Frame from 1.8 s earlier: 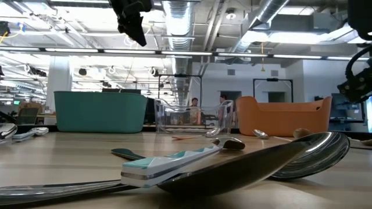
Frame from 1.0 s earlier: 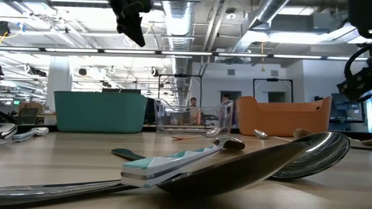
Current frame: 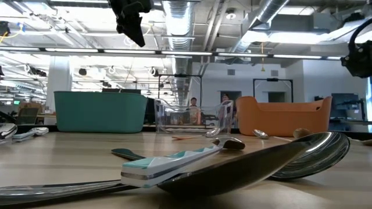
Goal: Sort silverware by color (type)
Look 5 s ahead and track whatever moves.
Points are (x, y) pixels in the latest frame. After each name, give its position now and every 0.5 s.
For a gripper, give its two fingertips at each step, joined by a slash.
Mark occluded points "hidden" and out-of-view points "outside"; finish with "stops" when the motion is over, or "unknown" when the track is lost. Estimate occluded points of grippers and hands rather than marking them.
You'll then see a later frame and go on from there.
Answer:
slender silver utensil: (364, 122) (354, 103) (332, 92) (302, 87) (275, 84) (271, 104) hidden hidden hidden hidden hidden
robot's left gripper: (143, 47)/(144, 46) (143, 47)/(144, 46) (143, 47)/(144, 46) (143, 47)/(144, 46) (145, 46)/(145, 45) (145, 45)/(146, 44) (140, 48)/(141, 47) (120, 55)/(122, 54) (105, 55)/(106, 53) (88, 47)/(90, 43) (66, 36)/(71, 31)
robot's right gripper: outside outside (324, 89)/(324, 89) (283, 78)/(283, 78) (269, 84)/(269, 84) (273, 106)/(273, 106) (278, 119)/(279, 119) (279, 121)/(280, 121) (280, 122)/(282, 120) (274, 104)/(277, 102) (269, 91)/(272, 90)

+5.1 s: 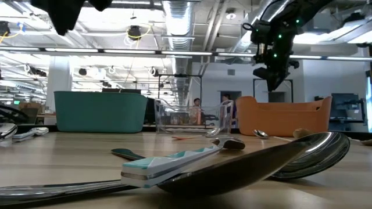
orange-handled spoon: (3, 133) (3, 133) (3, 133) (3, 133) (3, 133) (3, 133) (3, 133) (3, 133) (3, 133) (7, 138) (15, 135)
robot's left gripper: (61, 32)/(68, 27) (40, 16)/(57, 12) outside/(15, 36) outside outside outside outside outside outside outside (3, 134)/(4, 134)

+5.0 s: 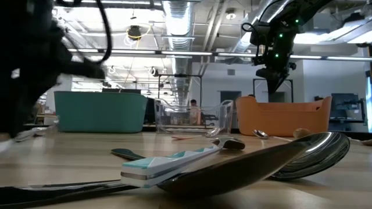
orange-handled spoon: (15, 135) (28, 128) (76, 106) (93, 86) (110, 65) (98, 81) hidden hidden hidden hidden hidden
robot's left gripper: (3, 134)/(4, 134) (31, 125)/(31, 125) (93, 99)/(93, 99) (123, 61)/(123, 61) (110, 66)/(110, 66) (95, 81)/(95, 81) (100, 103)/(100, 103) (101, 106)/(101, 107) (99, 105)/(101, 106) (109, 79)/(111, 79) (108, 69)/(111, 68)
robot's right gripper: (269, 94)/(272, 92) (269, 94)/(272, 92) (269, 94)/(272, 92) (269, 94)/(272, 92) (269, 94)/(272, 93) (260, 92)/(264, 91) (251, 87)/(255, 87) (248, 83)/(252, 83) (238, 75)/(239, 77) (223, 57)/(221, 59) (222, 81)/(213, 79)

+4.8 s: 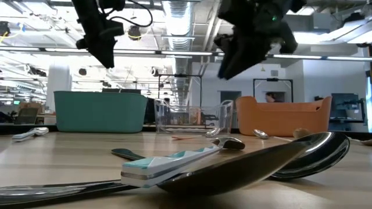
spoon with white and teal handle: (180, 160) (180, 160) (180, 160) (180, 160) (181, 160) (184, 159) (195, 158) (200, 152) (202, 140) (191, 102) (180, 64)
large silver spoon: (166, 180) (166, 180) (166, 180) (166, 180) (166, 180) (167, 179) (169, 178) (148, 169) (130, 161) (127, 159) (124, 158)
large silver spoon: (247, 161) (247, 161) (247, 161) (247, 161) (247, 161) (246, 161) (244, 160) (232, 158) (222, 157) (220, 156) (218, 156)
robot's left gripper: (109, 68)/(113, 68) (103, 72)/(107, 71) stops
robot's right gripper: (224, 79)/(217, 78) (225, 86)/(212, 83) (229, 98)/(211, 95) (220, 105)/(203, 102) (225, 140)/(207, 134) (226, 143)/(209, 137) (240, 148)/(222, 144) (244, 157)/(240, 156) (235, 140)/(233, 139) (200, 86)/(198, 86) (183, 57)/(183, 57)

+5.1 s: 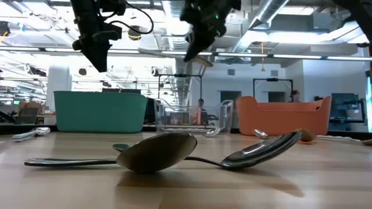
spoon with white and teal handle: (177, 56) (183, 76) (189, 96) (193, 112) (192, 121) stops
robot's left gripper: (102, 72)/(105, 72) (103, 72)/(106, 72) (104, 72)/(108, 72) (104, 72)/(108, 72) (104, 72)/(108, 72) (90, 73)/(92, 72) (68, 62)/(70, 59) (24, 49)/(22, 45) outside outside outside
robot's right gripper: (187, 60)/(187, 61) (198, 80)/(198, 80) (198, 99)/(197, 99) (201, 107)/(201, 107) (200, 107)/(199, 107) (197, 87)/(197, 86) (208, 51)/(209, 51) (221, 38)/(222, 38) (224, 42)/(226, 42) stops

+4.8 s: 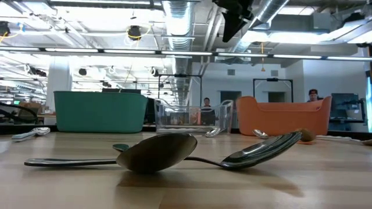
silver spoon: hidden hidden hidden hidden hidden hidden hidden hidden hidden (44, 37) (99, 45)
robot's left gripper: outside outside outside outside outside outside outside outside outside (66, 36)/(66, 36) (109, 46)/(109, 46)
robot's right gripper: (224, 42)/(226, 42) (224, 42)/(226, 42) (224, 42)/(226, 42) (224, 42)/(226, 42) (224, 42)/(226, 42) (224, 42)/(226, 42) (224, 42)/(226, 42) (224, 42)/(225, 42) (221, 38)/(222, 39) (198, 6)/(199, 10) outside

